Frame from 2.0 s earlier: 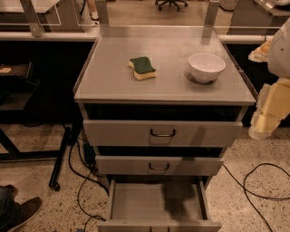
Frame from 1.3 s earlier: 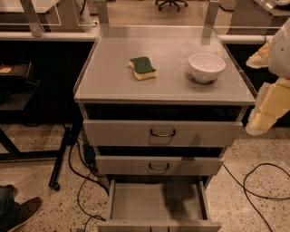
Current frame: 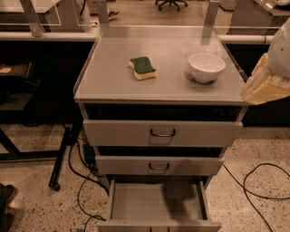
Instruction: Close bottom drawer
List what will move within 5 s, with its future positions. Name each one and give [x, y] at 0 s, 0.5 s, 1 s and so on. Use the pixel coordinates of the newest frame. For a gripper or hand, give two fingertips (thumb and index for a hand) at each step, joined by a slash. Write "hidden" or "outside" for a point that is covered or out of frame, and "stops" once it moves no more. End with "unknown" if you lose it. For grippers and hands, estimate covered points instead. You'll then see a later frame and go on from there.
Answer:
robot gripper: [244, 99]/[242, 94] [246, 113]/[244, 109] [242, 148]/[239, 143] [233, 173]/[231, 167] [229, 191]/[227, 185] [215, 220]/[213, 215] [210, 230]/[208, 230] [203, 230]/[201, 230] [193, 230]/[192, 230] stops
human hand: outside outside outside outside outside [2, 214]/[5, 218] outside [2, 203]/[9, 208] outside [12, 213]/[19, 220] [9, 215]/[24, 215]

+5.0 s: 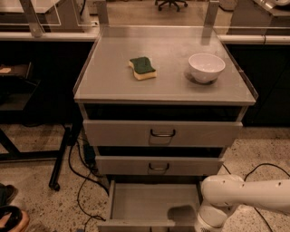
human hand: [9, 215]/[24, 215] [3, 216]/[11, 222] [1, 223]/[6, 229] outside outside outside outside outside outside outside outside

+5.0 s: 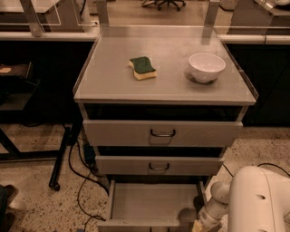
black wheeled office chair: [170, 4] [170, 4] [170, 4] [163, 4] [156, 4] stops
robot gripper: [194, 230]/[193, 230] [192, 226]/[190, 223] [191, 225]/[189, 222] [192, 220]/[190, 216] [194, 206]/[193, 202] [196, 204]/[195, 200] [202, 211]/[200, 207] [205, 221]/[203, 217] [205, 227]/[203, 223] [204, 230]/[202, 226] [201, 225]/[200, 222]

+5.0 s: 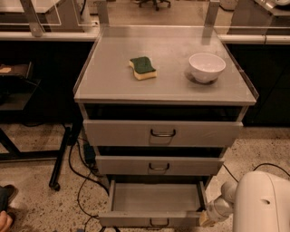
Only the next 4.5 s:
grey drawer with metal handle: [158, 201] [157, 196] [157, 194] [157, 191] [156, 185] stops
robot gripper: [201, 225]/[200, 222] [197, 217]/[196, 214] [195, 213]/[193, 209] [195, 208]/[194, 205] [195, 200]/[194, 197] [196, 200]/[195, 197] [198, 198]/[198, 195] [201, 195]/[200, 193] [204, 193]/[203, 190] [206, 191]/[205, 188]
human hand: [3, 213]/[10, 219] [4, 215]/[10, 221] outside [1, 223]/[4, 228] outside outside outside outside outside outside

